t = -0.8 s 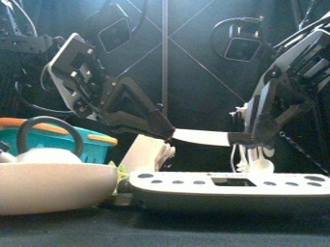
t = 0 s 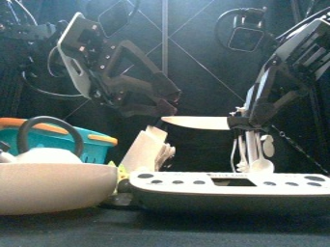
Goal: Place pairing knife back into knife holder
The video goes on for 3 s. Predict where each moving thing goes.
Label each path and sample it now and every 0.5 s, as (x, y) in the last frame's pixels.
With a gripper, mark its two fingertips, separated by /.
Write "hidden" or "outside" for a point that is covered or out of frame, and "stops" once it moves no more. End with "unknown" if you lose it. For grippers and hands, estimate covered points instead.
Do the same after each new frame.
paring knife with black handle: (209, 123) (207, 113) (205, 103) (199, 101) (192, 122) (187, 130) (185, 130)
left gripper: (180, 94)/(176, 112) (161, 82)/(160, 100) (143, 71)/(144, 89) (135, 66)/(137, 85) (131, 71)/(134, 89) (129, 74)/(133, 92) (128, 76)/(132, 94)
right gripper: (253, 126)/(247, 122) (242, 112)/(238, 108) (232, 98)/(228, 95) (221, 94)/(217, 91) (212, 111)/(208, 109) (205, 118)/(201, 116) (203, 118)/(199, 116)

